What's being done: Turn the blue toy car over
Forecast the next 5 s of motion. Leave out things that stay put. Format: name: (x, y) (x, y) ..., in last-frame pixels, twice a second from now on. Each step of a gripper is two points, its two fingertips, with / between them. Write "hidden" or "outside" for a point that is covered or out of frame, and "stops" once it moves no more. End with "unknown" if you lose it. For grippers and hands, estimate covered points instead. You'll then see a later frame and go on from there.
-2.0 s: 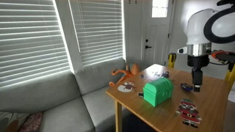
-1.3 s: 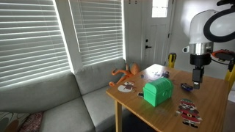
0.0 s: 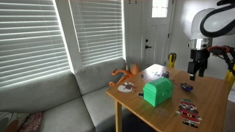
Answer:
blue toy car: (187, 87) (187, 87) (187, 87) (187, 87) (187, 87) (186, 86) (187, 80) (189, 69) (189, 79) (192, 91) (191, 91)
gripper: (200, 77)/(192, 80) (197, 77)/(188, 80) (191, 80)/(182, 81) (187, 83)/(179, 84) (185, 84)/(180, 85) (184, 84)/(180, 85) (185, 77)/(181, 78) (188, 64)/(183, 66) (188, 75)/(183, 77) (191, 88)/(185, 88) (193, 88)/(182, 87)

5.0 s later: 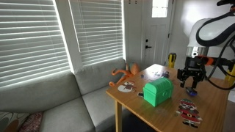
gripper: (193, 88)/(182, 87) (197, 86)/(182, 84) (198, 86)/(183, 84) (205, 88)/(189, 81) (207, 88)/(190, 79) (208, 89)/(190, 81) (205, 91)/(187, 83) (201, 89)/(184, 83) (199, 89)/(181, 83) (195, 89)/(183, 85) (196, 89)/(181, 84)

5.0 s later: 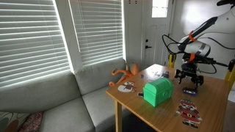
gripper: (196, 89)/(181, 84) (196, 89)/(178, 84) (195, 88)/(177, 84) (199, 89)/(181, 86) (196, 91)/(178, 88) (195, 91)/(177, 88) (195, 90)/(177, 86) (195, 91)/(177, 87) (194, 92)/(180, 90) (193, 92)/(183, 90) (192, 91)/(185, 89)

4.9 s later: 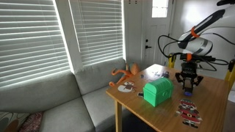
blue toy car: (188, 91) (193, 84) (198, 81) (195, 79) (193, 75) (194, 76) (194, 77) hidden hidden hidden hidden
gripper: (192, 91)/(185, 90) (196, 83)/(189, 82) (202, 78)/(195, 78) (198, 78)/(191, 78) (196, 72)/(190, 72) (196, 73)/(190, 72) (197, 72)/(191, 72) (194, 72)/(188, 72) (192, 73)/(186, 73) (190, 72)/(184, 72) (189, 72)/(183, 72)

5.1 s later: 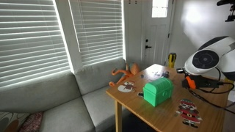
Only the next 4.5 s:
gripper: (189, 72)/(183, 72) (190, 71)/(184, 71) (189, 73)/(183, 73) (188, 75)/(180, 75) (193, 73)/(177, 73) (196, 68)/(180, 66) (197, 60)/(183, 56) (198, 65)/(184, 61) (212, 64)/(197, 61) (221, 60)/(206, 61)

